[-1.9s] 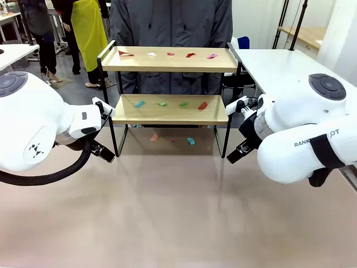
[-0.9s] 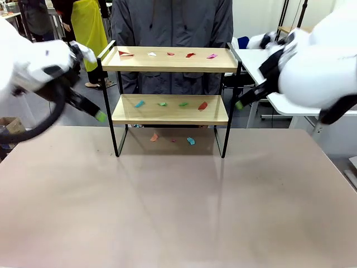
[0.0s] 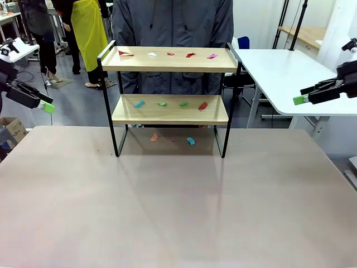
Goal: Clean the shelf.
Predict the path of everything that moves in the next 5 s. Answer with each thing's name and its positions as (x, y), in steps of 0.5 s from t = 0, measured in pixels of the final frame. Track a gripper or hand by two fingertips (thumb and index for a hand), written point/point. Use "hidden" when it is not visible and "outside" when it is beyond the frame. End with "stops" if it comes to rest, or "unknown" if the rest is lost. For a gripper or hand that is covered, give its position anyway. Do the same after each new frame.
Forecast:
turquoise microfiber duster: hidden hidden hidden hidden hidden hidden hidden (120, 98) (99, 84) (92, 83) (92, 84)
hand on the left: outside outside outside outside outside outside outside (104, 84)/(100, 94) (90, 82)/(87, 95) (83, 80)/(81, 95) (85, 81)/(84, 96)
robot's left gripper: (53, 111)/(52, 102) (51, 110)/(50, 102) (35, 104)/(40, 92) (25, 104)/(35, 91) (24, 106)/(36, 92) stops
robot's right gripper: (302, 94)/(295, 100) (303, 95)/(295, 102) (316, 90)/(315, 98) (323, 89)/(325, 97) (322, 89)/(325, 97) stops

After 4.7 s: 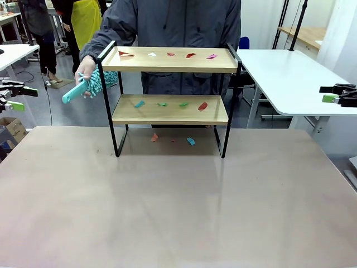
hand on the left: (85, 80)/(84, 95) (84, 81)/(83, 96) (82, 81)/(81, 96) (78, 82)/(78, 96) (76, 82)/(77, 96) (78, 82)/(80, 96) stops
robot's left gripper: (25, 107)/(38, 93) (25, 107)/(38, 93) (14, 88)/(25, 76) outside (17, 64)/(7, 52) (69, 92)/(49, 80) (66, 86)/(46, 74) (75, 92)/(48, 82) (82, 102)/(55, 93) (76, 107)/(69, 105) (73, 105)/(72, 105)

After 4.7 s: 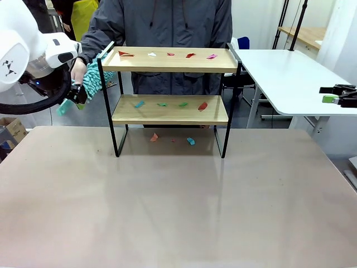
turquoise microfiber duster: (87, 83) (88, 83) (86, 84) (83, 84) (79, 83) (56, 81) (30, 104) (36, 141) (43, 162) (43, 161) (42, 159)
hand on the left: (78, 84)/(81, 99) (79, 85)/(83, 100) (75, 82)/(80, 101) outside outside outside outside outside outside outside (165, 41)/(158, 49)
robot's left gripper: (81, 107)/(62, 102) (74, 106)/(69, 104) (71, 105)/(67, 104) (72, 106)/(68, 106) (66, 104)/(62, 103) (4, 83)/(2, 80) outside outside outside stops

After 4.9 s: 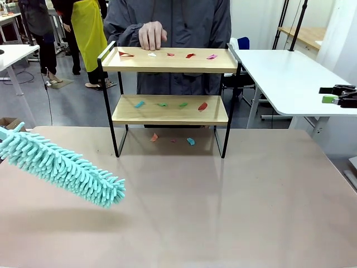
turquoise microfiber duster: (42, 159) (42, 159) (43, 159) (71, 135) (137, 70) (175, 20) (178, 11) (193, 20) (201, 27) (214, 34) (223, 43)
hand on the left: (165, 41)/(158, 49) (165, 44)/(158, 49) (165, 46)/(158, 50) (165, 47)/(158, 50) (160, 44)/(153, 48) (153, 41)/(147, 45) outside outside outside outside outside
robot's left gripper: outside outside outside outside (64, 57)/(66, 53) (121, 15)/(118, 12) (124, 16)/(120, 13) (161, 33)/(156, 31) (197, 39)/(191, 38) (220, 46)/(215, 46) (228, 55)/(222, 55)

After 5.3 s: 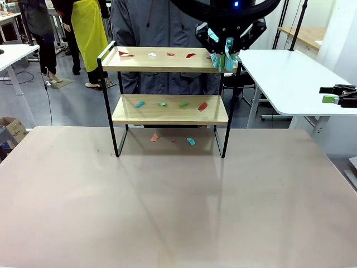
turquoise microfiber duster: (224, 49) (225, 52) (196, 51) (144, 48) (105, 41) (96, 20) (102, 15) (120, 26) (143, 74) (154, 128) (119, 189)
long red paper scrap: (126, 54) (126, 54) (126, 54) (126, 54) hidden (116, 113) stops
white paper scrap: (152, 54) (152, 54) (152, 54) hidden hidden (118, 106) (118, 106) (118, 106) hidden hidden (118, 106)
small red paper scrap: (171, 54) (171, 54) (171, 54) hidden hidden (107, 151) stops
red paper scrap: (191, 55) (191, 55) hidden hidden (97, 142) (103, 155) stops
pink paper scrap: (212, 56) (212, 56) hidden hidden hidden hidden (128, 108) (128, 108) hidden hidden (128, 108)
robot's left gripper: (229, 63)/(224, 63) (229, 66)/(224, 66) (200, 66)/(195, 66) (141, 68)/(136, 67) (88, 65)/(83, 63) (80, 35)/(74, 31) (79, 39)/(74, 36) (83, 10)/(78, 8) (75, 41)/(73, 39) (85, 119)/(87, 116) (47, 169)/(49, 166)

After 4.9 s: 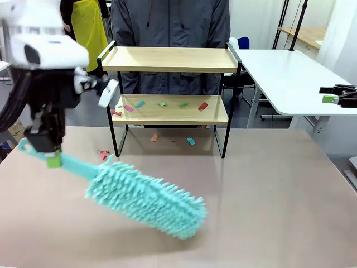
turquoise microfiber duster: (122, 190) (108, 184) (99, 180) (99, 181) (99, 181) (99, 181) (99, 181) (99, 181) (130, 169) (160, 161) (183, 156)
hand on the right: outside outside outside (190, 121)/(192, 127) (184, 122)/(187, 129) (181, 123)/(183, 131) (181, 123)/(183, 133) (181, 124)/(183, 136) (181, 124)/(183, 136) outside outside
robot's left gripper: (59, 164)/(61, 161) (35, 158)/(36, 155) (34, 168)/(36, 165) (34, 166)/(36, 163) (34, 166)/(36, 163) (34, 166)/(36, 163) (34, 166)/(36, 163) (34, 166)/(36, 163) (54, 165)/(55, 161) (119, 162)/(117, 160) (150, 166)/(146, 164)

